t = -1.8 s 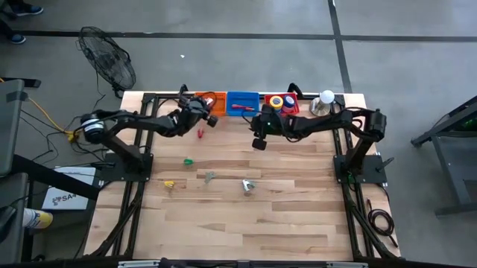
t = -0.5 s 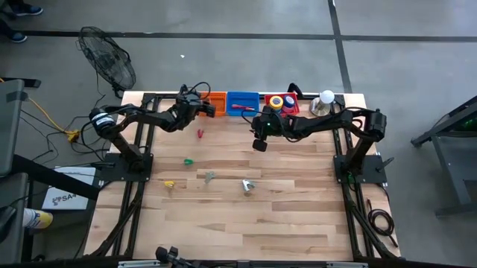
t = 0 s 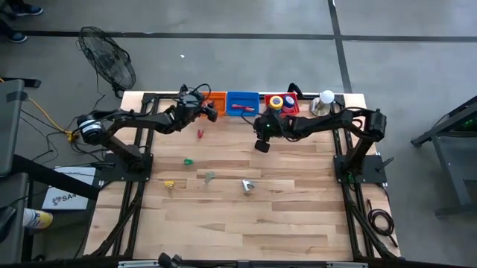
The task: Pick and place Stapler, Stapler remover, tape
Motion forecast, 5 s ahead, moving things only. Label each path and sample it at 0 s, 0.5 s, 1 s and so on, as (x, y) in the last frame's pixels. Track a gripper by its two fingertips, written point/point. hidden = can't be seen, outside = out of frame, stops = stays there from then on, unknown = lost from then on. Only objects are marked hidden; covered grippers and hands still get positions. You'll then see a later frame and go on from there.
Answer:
robot's left gripper: (205, 96)/(214, 101) (207, 98)/(216, 105) (211, 101)/(220, 109) (211, 107)/(219, 116) (216, 120)/(222, 131) (217, 124)/(222, 135) stops
robot's right gripper: (254, 132)/(255, 127) (254, 136)/(256, 131) (252, 144)/(255, 135) (243, 152)/(247, 142) (249, 171)/(255, 161) (256, 199)/(262, 189) (252, 201)/(258, 191) (248, 193)/(256, 182) (244, 187)/(253, 176) (242, 184)/(251, 174) (246, 183)/(252, 175)

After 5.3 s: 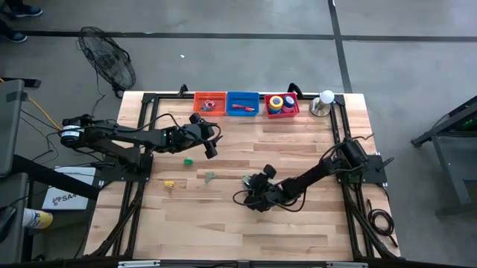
grey mini stapler with white label: (247, 181) (246, 175) (245, 165) (245, 155) (243, 153) (243, 152) (242, 154) (237, 151) (235, 145) (233, 138) (232, 140)
robot's left gripper: (217, 124)/(222, 135) (217, 125)/(222, 136) (218, 125)/(223, 136) (218, 121)/(223, 132) (218, 120)/(223, 131) (219, 120)/(223, 131) (220, 122)/(224, 133) (221, 124)/(225, 135) (225, 133)/(226, 145) (229, 135)/(229, 147) (230, 135)/(229, 147)
robot's right gripper: (247, 183)/(251, 177) (247, 180)/(249, 177) (247, 163)/(248, 159) (246, 154)/(247, 151) (243, 154)/(244, 151) (241, 156)/(242, 152) (240, 158)/(240, 154) (238, 153)/(238, 149) (234, 148)/(234, 144) (232, 141)/(232, 137) (230, 143)/(231, 139)

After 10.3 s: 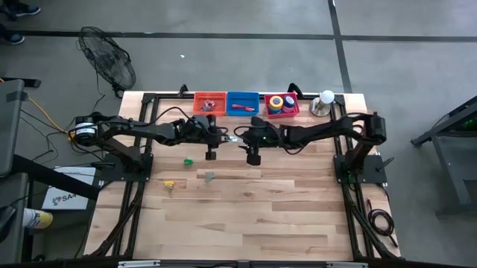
grey mini stapler with white label: (232, 138) (223, 124) (213, 109) (210, 101) (214, 104) stops
robot's left gripper: (228, 137)/(228, 140) (214, 112)/(216, 115) (202, 99)/(205, 101) (208, 101)/(210, 103) (206, 101)/(212, 105) (203, 105)/(209, 109) (203, 118)/(208, 124) (199, 135)/(205, 140) (199, 161)/(204, 167) (196, 178)/(201, 185) (194, 181)/(203, 189)
robot's right gripper: (238, 147)/(239, 137) (249, 138)/(251, 129) (249, 138)/(251, 129) (249, 137)/(252, 128) (249, 138)/(252, 129) (255, 137)/(258, 129) (260, 140)/(263, 132) (268, 142)/(271, 134) (272, 147)/(274, 138) stops

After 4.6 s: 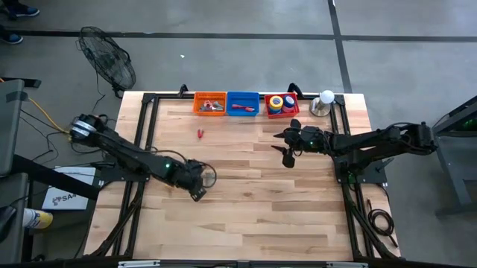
grey-green staple remover: (209, 176) (209, 176) (209, 176) (209, 176) (209, 176) (209, 174) hidden hidden hidden (212, 100) (212, 100)
robot's left gripper: (195, 180)/(200, 186) (195, 180)/(204, 188) (200, 175)/(209, 183) (202, 173)/(211, 182) (204, 176)/(210, 181) (207, 178)/(209, 180) (209, 174)/(211, 176) (210, 147)/(212, 149) (214, 121)/(215, 122) (210, 103)/(211, 104) (207, 104)/(208, 106)

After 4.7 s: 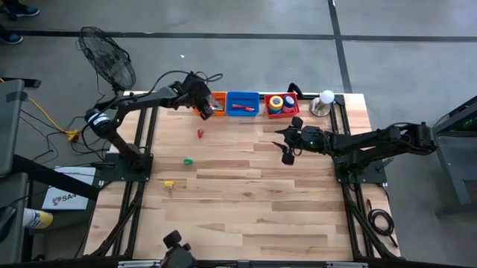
robot's left gripper: (207, 102)/(208, 103) (208, 107)/(209, 109) (209, 105)/(211, 109) (201, 106)/(205, 113) (185, 133)/(188, 140) (181, 162)/(181, 171) (175, 174)/(176, 182) (164, 177)/(165, 187) (168, 178)/(167, 188) (169, 179)/(169, 187) (172, 182)/(172, 184)
robot's right gripper: (272, 142)/(274, 133) (270, 136)/(273, 127) (271, 132)/(274, 123) (273, 126)/(276, 117) (275, 124)/(277, 115) (274, 126)/(277, 117) (273, 131)/(275, 122) (275, 135)/(276, 126) (273, 141)/(274, 132) stops

